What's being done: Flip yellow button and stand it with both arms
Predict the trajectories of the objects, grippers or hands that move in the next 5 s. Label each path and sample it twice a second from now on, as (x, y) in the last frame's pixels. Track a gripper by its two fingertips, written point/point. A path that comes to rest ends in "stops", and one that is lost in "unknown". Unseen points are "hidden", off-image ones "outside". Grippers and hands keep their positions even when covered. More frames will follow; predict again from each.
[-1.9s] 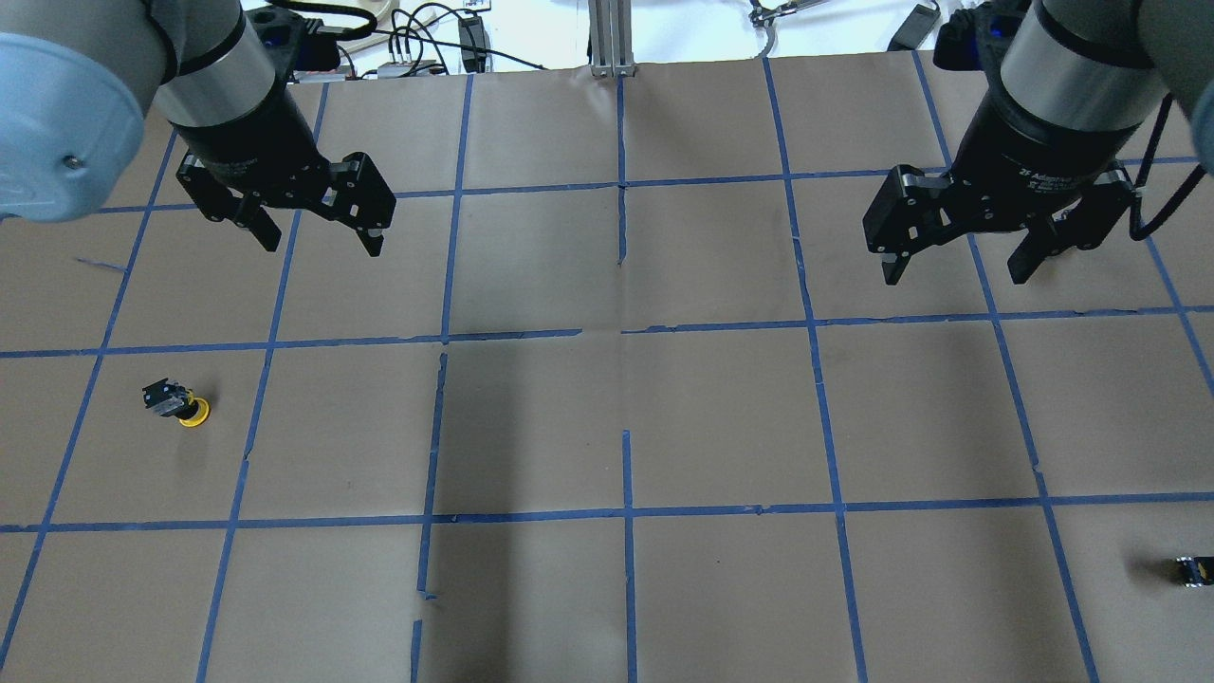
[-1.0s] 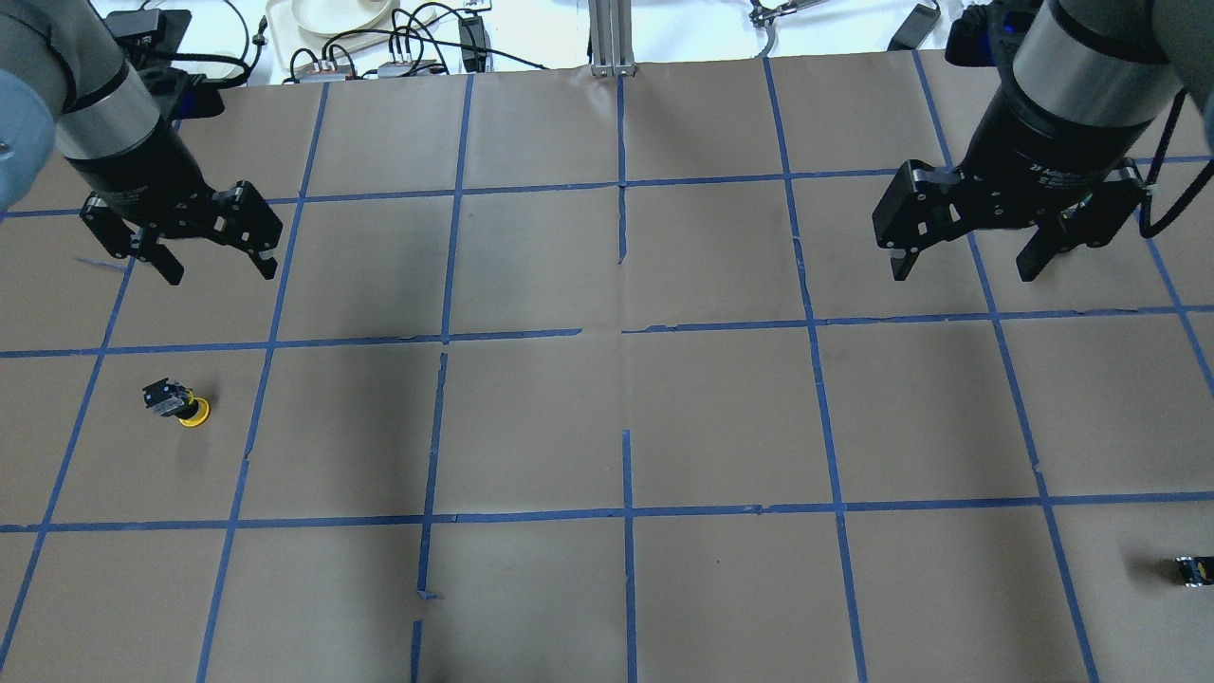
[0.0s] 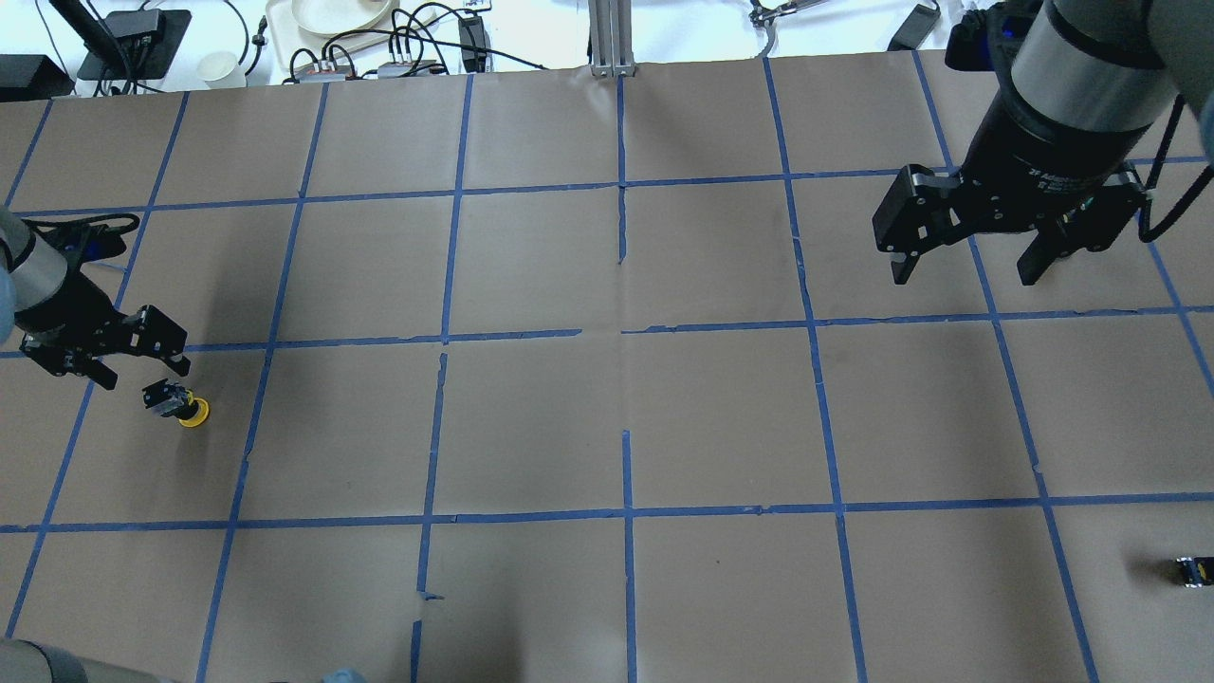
yellow push button: (176, 402) (176, 402) (179, 401) (214, 378) (249, 355) (320, 332) (504, 272) (629, 221) (653, 188) (676, 156) (678, 151)
robot's left gripper: (109, 375)/(178, 362) (114, 403)/(180, 390) (137, 401)/(189, 390) (146, 396)/(176, 390) (167, 353)/(198, 349) (299, 326)/(323, 317) (514, 276)/(533, 255) (629, 227)/(641, 197) (666, 187)/(675, 153) (668, 172)/(677, 137) (668, 170)/(677, 134)
robot's right gripper: (904, 276)/(1022, 276) (904, 278)/(1022, 279) (904, 277)/(1022, 278) (905, 277)/(1023, 278) (901, 283)/(1017, 284) (822, 256)/(927, 285) (726, 164)/(805, 241) (748, 85)/(793, 192) (743, 101)/(780, 213) (731, 109)/(762, 228) (719, 96)/(742, 216)

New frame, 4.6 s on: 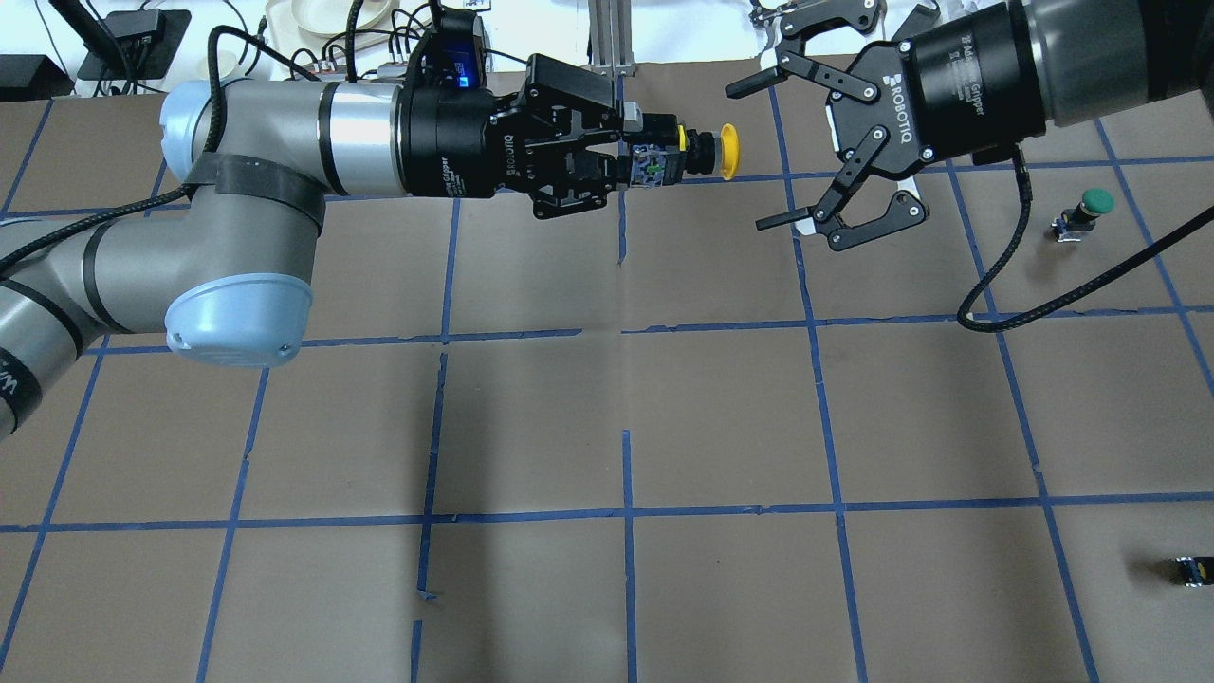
robot's right gripper: (728, 103)/(758, 224) (718, 100)/(741, 220) (715, 113)/(736, 224) (709, 100)/(726, 210) (704, 113)/(718, 203) (702, 134)/(710, 185) (703, 132)/(710, 184) (704, 132)/(712, 183) (706, 129)/(716, 190) (714, 102)/(732, 216) (712, 108)/(730, 217)

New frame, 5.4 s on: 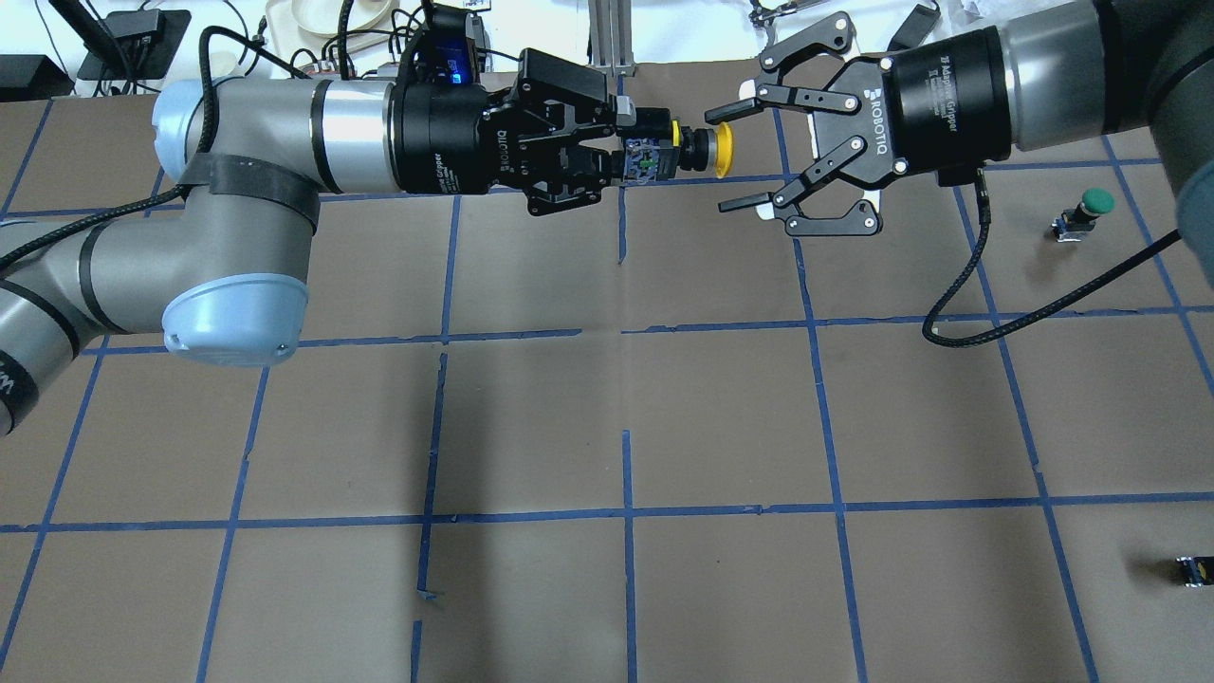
yellow push button: (673, 148) (673, 150) (674, 153) (711, 149) (793, 175) (903, 297) (975, 324) (1060, 334) (1115, 338) (1132, 348) (1151, 367)
robot's left gripper: (662, 166)/(671, 129) (662, 165)/(670, 129) (660, 167)/(669, 123) (640, 179)/(656, 95) (603, 172)/(624, 94) (553, 195)/(594, 134) (469, 208)/(530, 166) (363, 217)/(443, 190) (281, 218)/(376, 203) (233, 183)/(336, 168) (225, 188)/(327, 177)
robot's right gripper: (708, 119)/(723, 210) (704, 139)/(712, 192) (704, 139)/(712, 192) (719, 135)/(728, 187) (822, 152)/(836, 196) (911, 262)/(944, 276) (990, 294)/(1018, 285) (1074, 318)/(1091, 296) (1134, 332)/(1139, 302) (1153, 346)/(1153, 313) (1173, 368)/(1169, 335)

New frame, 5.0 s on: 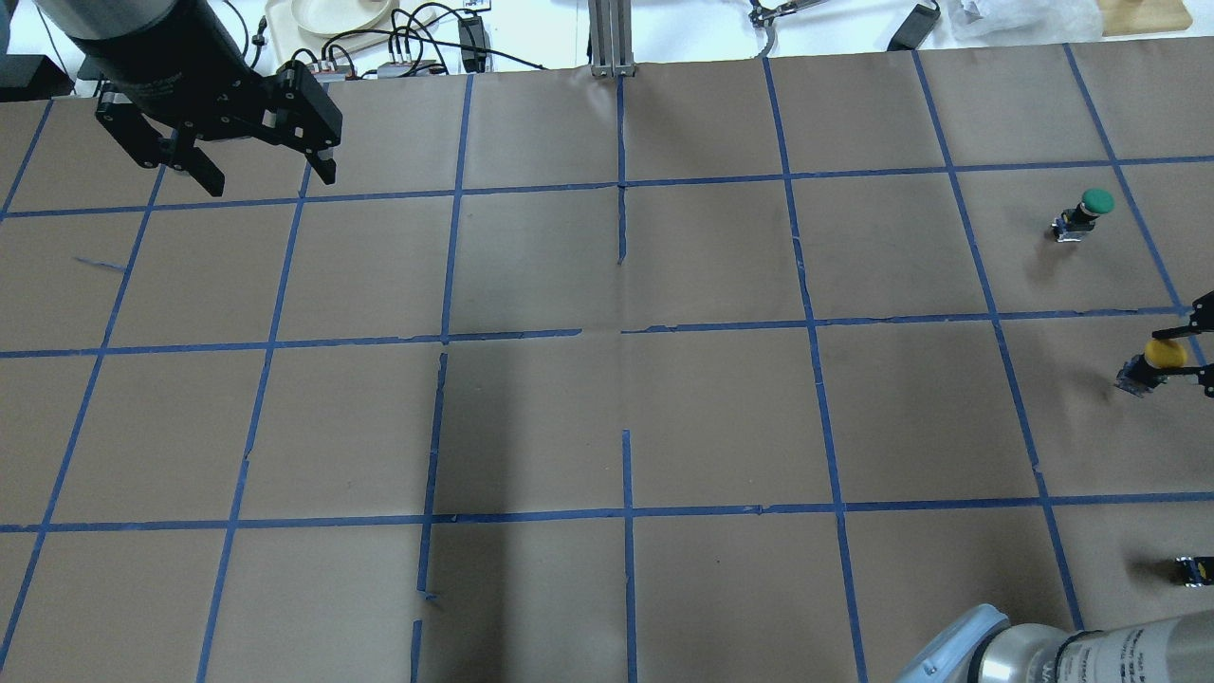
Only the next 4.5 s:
robot's right gripper: (1171, 367)/(1167, 334) (1177, 380)/(1172, 347) (1175, 392)/(1167, 344) (1197, 398)/(1191, 322) outside (1169, 313)/outside (1031, 275)/(1123, 269) (942, 288)/(1046, 295) (875, 309)/(987, 307) (864, 319)/(979, 312)

